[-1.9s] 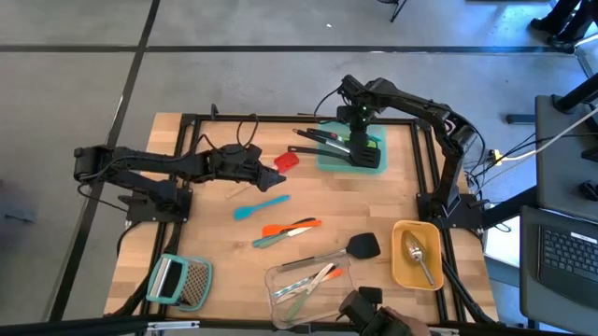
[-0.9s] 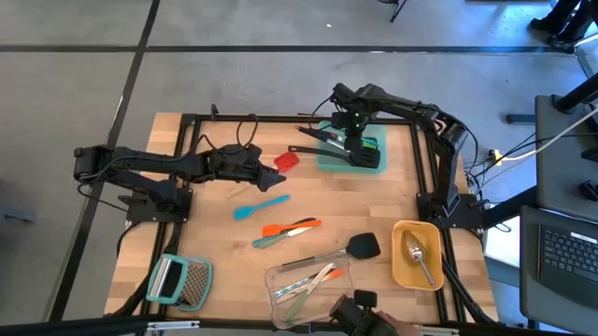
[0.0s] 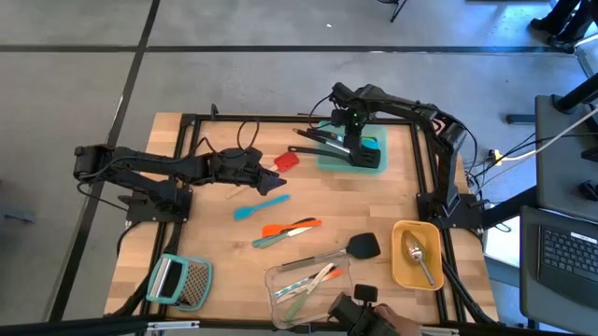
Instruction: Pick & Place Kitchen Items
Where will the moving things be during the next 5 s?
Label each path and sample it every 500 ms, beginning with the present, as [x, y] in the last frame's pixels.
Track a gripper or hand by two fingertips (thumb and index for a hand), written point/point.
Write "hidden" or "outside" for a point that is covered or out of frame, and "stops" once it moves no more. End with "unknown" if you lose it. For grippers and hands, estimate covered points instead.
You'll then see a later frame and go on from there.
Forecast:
human hand: [376, 307]/[368, 318] [380, 312]/[372, 322] [384, 316]/[376, 325] outside outside outside outside outside outside outside outside
robot's left gripper: [280, 176]/[286, 181] [279, 174]/[286, 180] [279, 171]/[286, 176] [279, 171]/[286, 176] [279, 173]/[286, 179] [280, 192]/[285, 199] [271, 213]/[277, 220] [260, 230]/[266, 241] [237, 234]/[243, 247] [239, 220]/[246, 235] [240, 200]/[247, 216]
robot's right gripper: [351, 133]/[351, 130] [354, 133]/[355, 130] [358, 134]/[359, 130] [344, 118]/[345, 115] [321, 137]/[321, 134] [312, 174]/[311, 170] [310, 201]/[309, 197] [297, 228]/[296, 223] [282, 239]/[282, 234] [284, 239]/[284, 234] [292, 230]/[292, 226]

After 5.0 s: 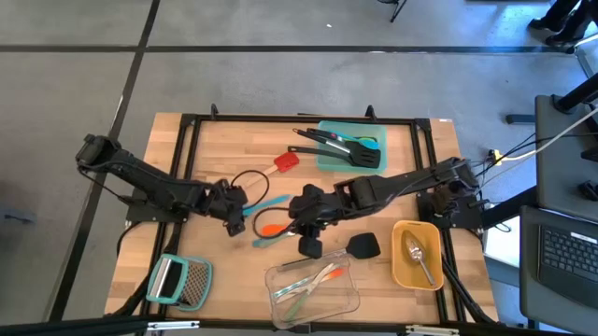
blue silicone spatula: [261, 206] [261, 206] [261, 206] [261, 207] [262, 206] [267, 201] [276, 175] [276, 142] [269, 142] [270, 147] [270, 151]
robot's left gripper: [240, 200]/[247, 216] [238, 201]/[242, 218] [242, 206]/[245, 222] [244, 209]/[247, 219] [245, 212]/[246, 214] [254, 214]/[254, 215] [274, 191]/[275, 192] [273, 154]/[273, 154] [273, 172]/[273, 173] stops
robot's right gripper: [292, 230]/[292, 226] [304, 227]/[304, 223] [305, 226]/[305, 222] [304, 226]/[304, 222] [303, 225]/[303, 222] [301, 221]/[302, 218] [290, 198]/[290, 196] [299, 146]/[297, 144] [291, 139]/[292, 133] [280, 138]/[284, 131] [262, 141]/[264, 135]

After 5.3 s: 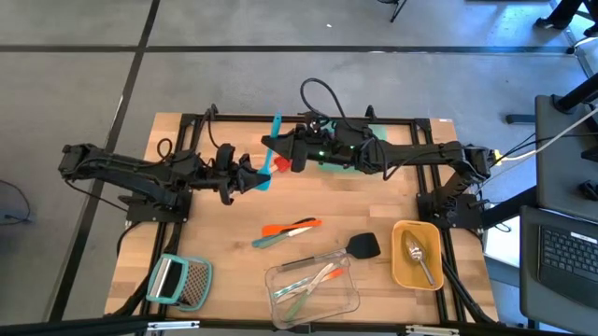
blue silicone spatula: [270, 154] [275, 161] [319, 134] [356, 123] [360, 120] [358, 129] [357, 129] [356, 133] [354, 136] stops
human hand: outside outside outside outside [391, 320]/[383, 328] [384, 313]/[377, 323] [381, 309]/[375, 320] [379, 308]/[373, 319] [377, 306]/[370, 318] stops
robot's left gripper: [271, 176]/[271, 177] [272, 178]/[269, 183] [272, 175]/[272, 182] [271, 166]/[273, 171] [269, 161]/[273, 164] stops
robot's right gripper: [263, 138]/[263, 136] [268, 142]/[268, 142] [310, 126]/[310, 125] [339, 112]/[339, 111] [348, 115]/[348, 114] [349, 128]/[350, 127] [349, 133]/[350, 132] [344, 130]/[344, 129] [342, 132]/[342, 131] [343, 134]/[343, 131] [343, 123]/[344, 119]

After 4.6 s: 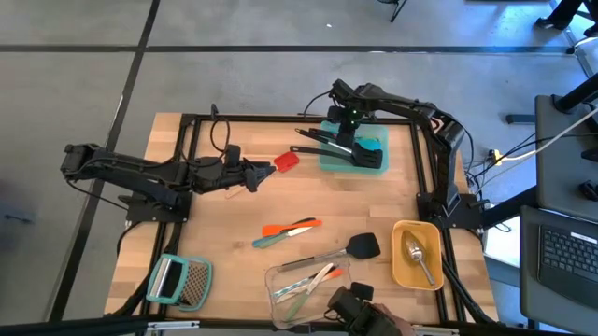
robot's left gripper: [271, 164]/[276, 168] [270, 160]/[276, 163] [276, 166]/[278, 171] [265, 210]/[265, 218] [263, 210]/[264, 221] [265, 217]/[267, 227] [275, 232]/[277, 244] stops
robot's right gripper: [343, 134]/[343, 130] [341, 118]/[343, 114] [327, 140]/[328, 137] [317, 196]/[317, 192] [297, 249]/[297, 243] [293, 264]/[292, 258] [316, 259]/[315, 253] [324, 264]/[324, 255] [324, 246]/[324, 236] [322, 233]/[323, 223] [319, 240]/[321, 229]

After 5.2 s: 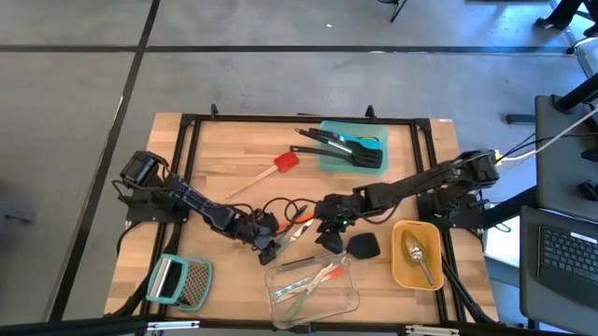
orange silicone spatula: [291, 223] [291, 223] [291, 224] [291, 219] [290, 214] [288, 210] [286, 212] [284, 213] [281, 214] [278, 215] [275, 216]
green-handled knife: [292, 239] [292, 241] [292, 243] [292, 244] [292, 244] [291, 243] [287, 242] [286, 241] [285, 242] [285, 243] [278, 237]
robot's left gripper: [273, 234]/[277, 243] [283, 235]/[286, 245] [284, 243]/[286, 253] [279, 233]/[282, 242] [278, 226]/[281, 235] [280, 213]/[284, 222] [276, 225]/[280, 234] [276, 244]/[280, 253] [272, 235]/[277, 244] [265, 214]/[269, 219] [263, 216]/[267, 221]
robot's right gripper: [315, 242]/[317, 232] [314, 240]/[314, 231] [313, 240]/[313, 232] [311, 237]/[311, 228] [309, 238]/[308, 230] [307, 233]/[308, 229] [299, 218]/[300, 216] [300, 231]/[300, 228] [293, 231]/[292, 226] [291, 229]/[291, 227] [290, 227]/[290, 224]

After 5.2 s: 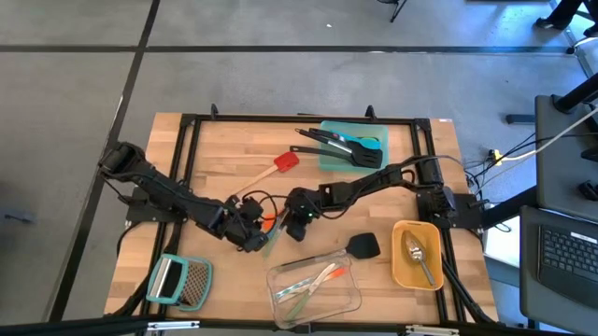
orange silicone spatula: [274, 217] [274, 214] [275, 213] [276, 213] [281, 211] [286, 209] [289, 209] stops
green-handled knife: [275, 234] [277, 231] [277, 231] [278, 231] [278, 229] [279, 226] [279, 224] [278, 223] [277, 222] [275, 227] [270, 227]
robot's left gripper: [259, 218]/[262, 222] [254, 231]/[258, 234] [267, 241]/[269, 244] [275, 241]/[276, 242] [279, 243]/[279, 244] [270, 241]/[270, 241] [264, 229]/[264, 229] [256, 221]/[256, 221] [251, 223]/[252, 225] [251, 220]/[252, 226] [253, 227]/[255, 234]
robot's right gripper: [287, 220]/[288, 218] [283, 223]/[284, 221] [285, 224]/[285, 221] [291, 221]/[292, 218] [303, 209]/[304, 208] [307, 221]/[307, 220] [305, 222]/[305, 221] [287, 227]/[288, 222] [285, 225]/[288, 213] [287, 231]/[289, 221] [289, 233]/[290, 224]

